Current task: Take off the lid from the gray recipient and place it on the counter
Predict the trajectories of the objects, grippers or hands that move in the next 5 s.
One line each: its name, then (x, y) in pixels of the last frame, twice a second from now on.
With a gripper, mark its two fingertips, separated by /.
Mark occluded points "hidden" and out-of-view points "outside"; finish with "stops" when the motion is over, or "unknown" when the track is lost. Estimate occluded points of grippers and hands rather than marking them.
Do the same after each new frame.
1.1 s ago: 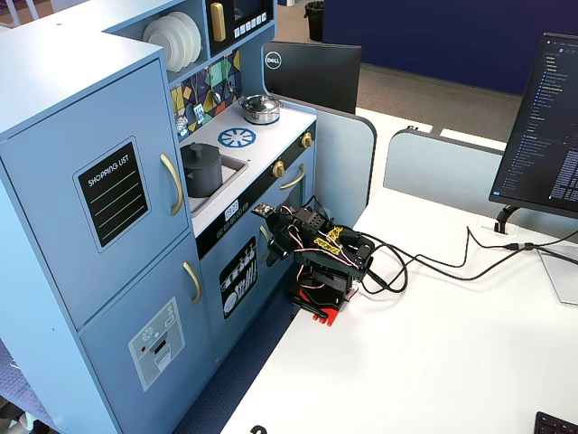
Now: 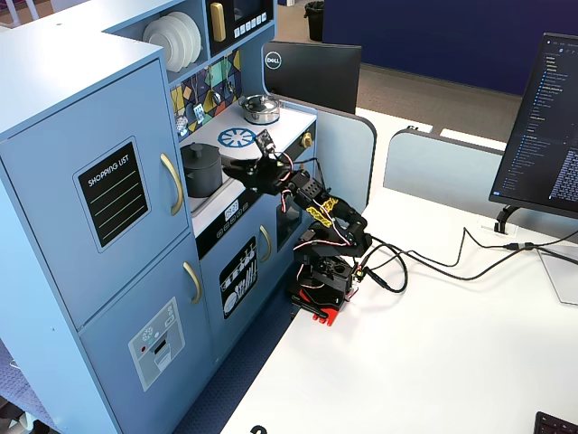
gray pot lid: (200, 156) (200, 156) (200, 156) (200, 156) (200, 156) (214, 140) (227, 125) (245, 126) (250, 137) (251, 147) (250, 147)
black robot gripper: (222, 169)/(230, 163) (202, 156)/(220, 144) (194, 156)/(210, 144) (191, 156)/(202, 146) (188, 156)/(193, 147) (205, 140)/(211, 133) (222, 123)/(228, 118) (239, 123)/(246, 118) (244, 135)/(251, 130) (245, 145)/(252, 140) (240, 145)/(253, 139)

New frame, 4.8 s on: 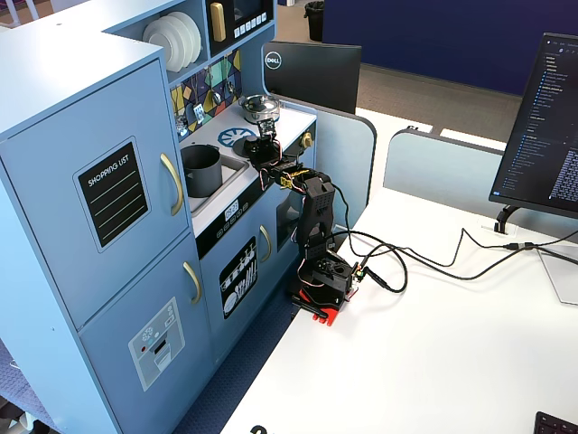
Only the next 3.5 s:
black robot gripper: (245, 145)/(252, 140) (233, 146)/(256, 138) (234, 147)/(257, 138) (240, 164)/(256, 157) (246, 180)/(254, 175) (259, 231)/(264, 227) (268, 266)/(271, 263) (268, 266)/(271, 263)

